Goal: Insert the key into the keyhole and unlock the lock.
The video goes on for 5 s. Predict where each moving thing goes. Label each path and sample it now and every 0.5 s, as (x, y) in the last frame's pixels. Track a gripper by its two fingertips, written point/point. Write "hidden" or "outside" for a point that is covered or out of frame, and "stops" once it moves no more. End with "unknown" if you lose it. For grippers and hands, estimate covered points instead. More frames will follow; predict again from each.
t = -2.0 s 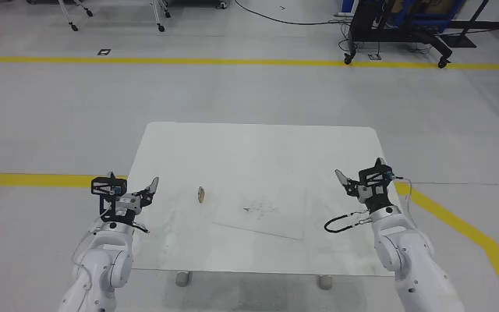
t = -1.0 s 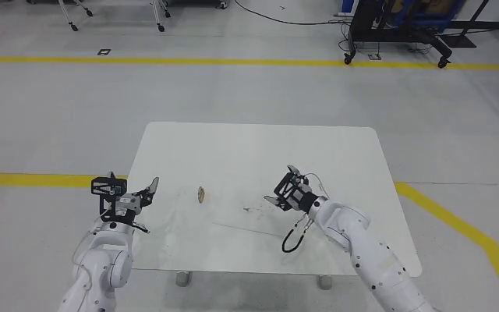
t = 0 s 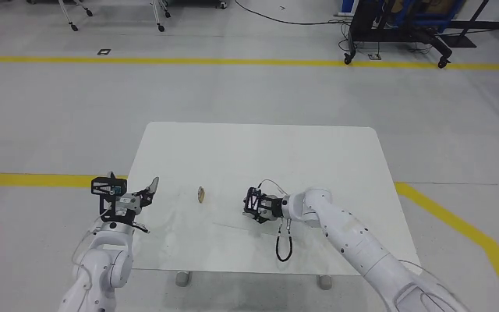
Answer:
small silver key: hidden (246, 205) (246, 197) (244, 185) (246, 176) (240, 174) (224, 181) (215, 185) stops
robot's left gripper: (111, 174)/(161, 179) (111, 174)/(161, 179) (111, 174)/(161, 179) (111, 174)/(161, 179) (145, 180)/(182, 181) (184, 190)/(195, 181) (202, 190)/(201, 183) (212, 190)/(213, 188) (212, 189)/(213, 189) (210, 187)/(210, 187) (209, 187)/(210, 186)
robot's right gripper: (243, 216)/(246, 201) (244, 206)/(244, 206) (243, 198)/(243, 197) (241, 187)/(241, 187) (253, 167)/(253, 167) (247, 169)/(247, 169) (225, 177)/(225, 177) (216, 180)/(216, 180) (213, 183)/(212, 183) stops

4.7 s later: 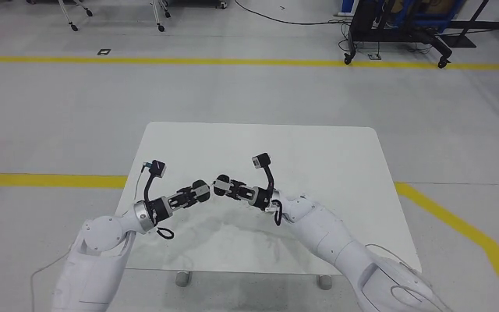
small silver key: (211, 185) (211, 185) (211, 186) (210, 189) (215, 203) (217, 207) (218, 212) (219, 212) (229, 204) (256, 183) (260, 180)
robot's left gripper: (210, 187)/(210, 187) (210, 187)/(211, 187) (210, 187)/(210, 187) (208, 184)/(208, 184) (212, 204)/(212, 204) (217, 215)/(217, 214) (219, 215)/(219, 215) (219, 214)/(219, 214) (214, 209)/(216, 206) (196, 196)/(212, 201) (184, 181)/(213, 200)
robot's right gripper: (214, 182)/(214, 182) (212, 184)/(212, 184) (213, 184)/(212, 185) (220, 185)/(216, 187) (228, 193)/(226, 199) (224, 206)/(223, 211) (220, 210)/(219, 214) (219, 213)/(219, 213) (227, 203)/(227, 203) (263, 179)/(262, 179) (263, 179)/(262, 179)

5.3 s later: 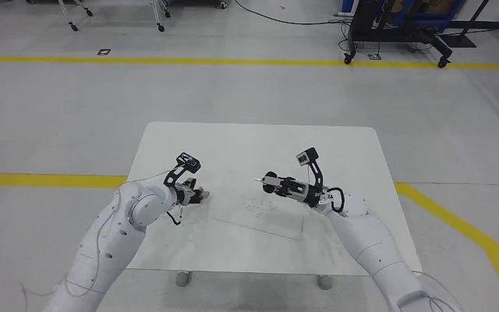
small silver key: (260, 180) (260, 180) (260, 180) (260, 180) (260, 180) (260, 180) (260, 180) (253, 179) (246, 178) (239, 177) (238, 172)
brass padlock: (201, 195) (200, 194) (198, 194) (199, 195) (199, 196) (199, 196) (200, 197) (204, 187) (207, 176) (211, 165) (214, 174)
robot's left gripper: (194, 184)/(210, 195) (201, 190)/(202, 190) (198, 191)/(199, 191) (192, 188)/(206, 196) (190, 189)/(202, 197) (195, 193)/(201, 197) (200, 195)/(200, 195) (201, 188)/(201, 188) (200, 181)/(201, 181) (210, 161)/(210, 161) (214, 168)/(214, 167)
robot's right gripper: (263, 179)/(262, 179) (263, 179)/(262, 179) (263, 179)/(262, 179) (263, 179)/(262, 179) (263, 179)/(262, 179) (263, 179)/(262, 179) (263, 179)/(262, 179) (263, 179)/(262, 179) (263, 179)/(262, 179) (243, 175)/(243, 175) (242, 168)/(242, 168)

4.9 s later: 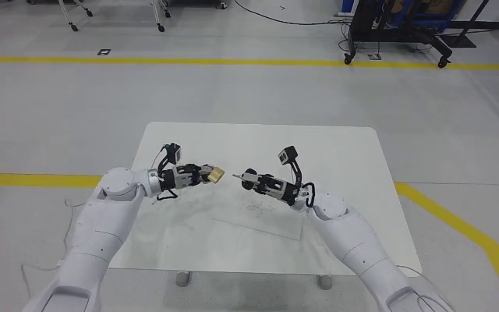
small silver key: (239, 176) (234, 155) (217, 165) (217, 168) (217, 167) (215, 170) (215, 175) (217, 175) stops
brass padlock: (214, 173) (214, 175) (210, 175) (203, 168) (205, 165) (206, 163) (207, 161) (208, 162) (210, 163) stops
robot's left gripper: (214, 169)/(214, 169) (216, 173)/(216, 172) (216, 170)/(216, 170) (210, 163)/(210, 162) (208, 156)/(208, 156) (210, 157)/(210, 157) (212, 156)/(212, 156) (211, 155)/(211, 155) (213, 158)/(213, 157) (215, 159)/(215, 159) (216, 160)/(216, 160)
robot's right gripper: (242, 175)/(242, 175) (237, 154)/(237, 154) (220, 163)/(220, 163) (219, 166)/(219, 166) (222, 162)/(222, 162) (220, 165)/(220, 165) (219, 175)/(219, 175) (219, 173)/(219, 173) (221, 171)/(221, 171) (217, 173)/(217, 173) (220, 169)/(220, 169)

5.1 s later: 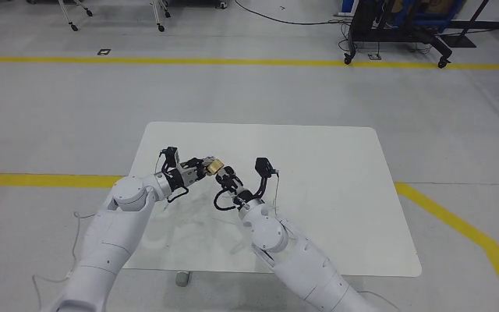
small silver key: (218, 171) (216, 170) (214, 170) (211, 169) (211, 170) (213, 170) (216, 168) (215, 171) (208, 180) (228, 198) (245, 208)
brass padlock: (214, 165) (212, 165) (210, 163) (208, 162) (207, 163) (208, 163) (210, 162) (211, 164) (211, 171) (227, 188) (239, 201)
robot's left gripper: (216, 161)/(216, 160) (214, 159)/(214, 158) (214, 157)/(214, 157) (211, 155)/(211, 154) (211, 155)/(211, 155) (213, 157)/(213, 156) (213, 156)/(213, 156) (210, 154)/(210, 154) (213, 157)/(213, 156) (233, 179)/(233, 178) (230, 199)/(241, 197)
robot's right gripper: (220, 168)/(221, 169) (213, 163)/(226, 176) (212, 163)/(228, 181) (220, 163)/(215, 180) (214, 166)/(211, 178) (211, 170)/(211, 171) (219, 165)/(219, 165) (217, 166)/(217, 166) (231, 156)/(218, 177) (280, 150)/(254, 178) (265, 153)/(251, 180)

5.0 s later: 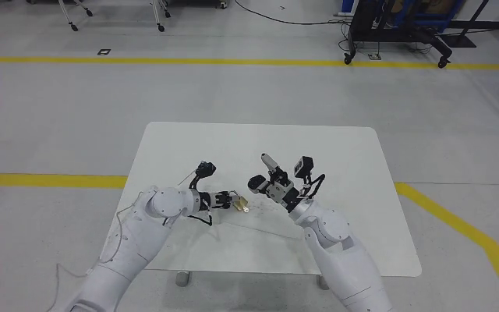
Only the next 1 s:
robot's left gripper: (230, 199)/(241, 197) (219, 194)/(241, 190) (205, 162)/(221, 165)
robot's right gripper: (265, 153)/(251, 180) (264, 154)/(250, 181) (321, 146)/(291, 166)

